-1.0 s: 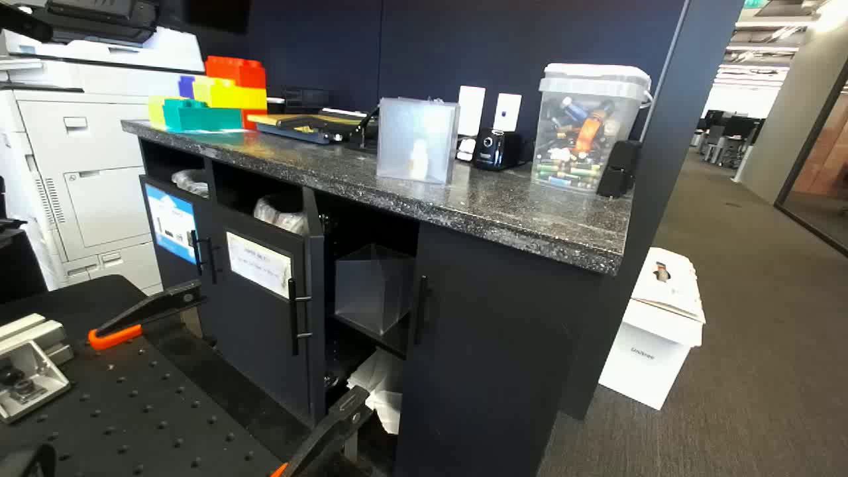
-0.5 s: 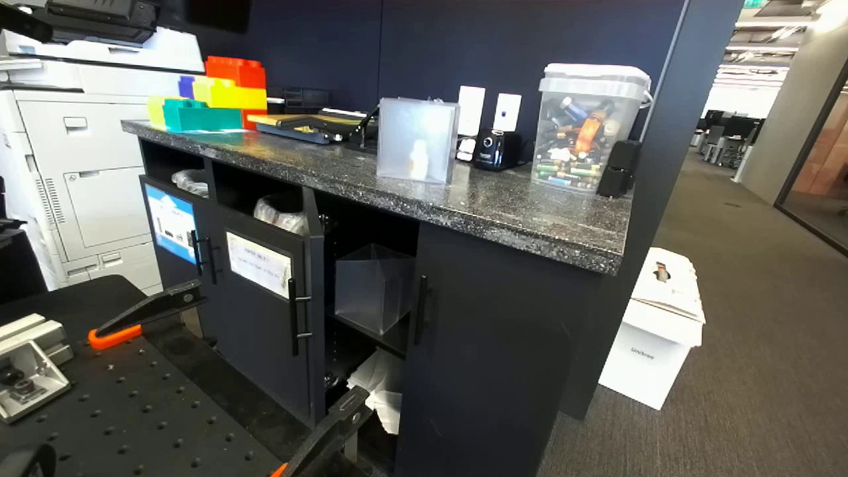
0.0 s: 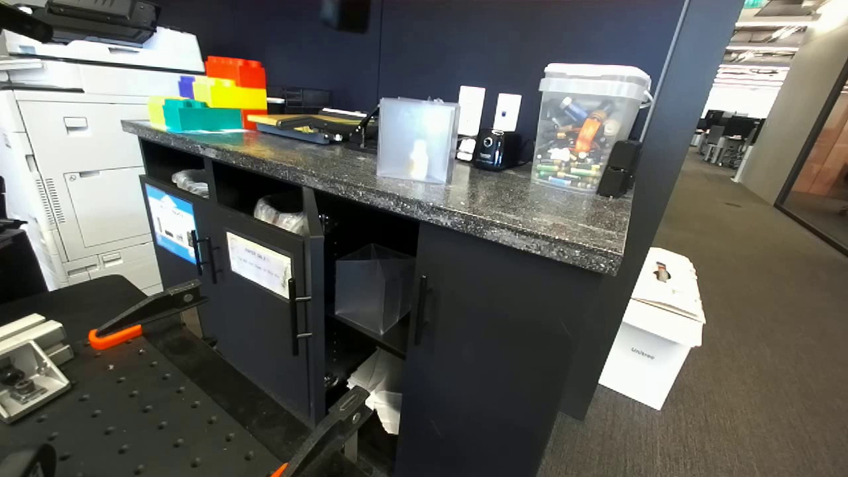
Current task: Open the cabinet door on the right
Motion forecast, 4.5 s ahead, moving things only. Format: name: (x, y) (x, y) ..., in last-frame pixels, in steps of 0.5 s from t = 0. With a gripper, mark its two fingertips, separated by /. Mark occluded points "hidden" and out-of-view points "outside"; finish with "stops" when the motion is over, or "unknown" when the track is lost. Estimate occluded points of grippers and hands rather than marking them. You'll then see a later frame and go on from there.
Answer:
gripper: (344, 29)/outside (409, 141)/(326, 112) (420, 223)/(362, 197) (427, 262)/(382, 240) (441, 350)/(399, 328) (442, 343)/(402, 326) (443, 323)/(408, 308) (430, 318)/(417, 312) (426, 316)/(420, 313) (415, 341)/(409, 338)

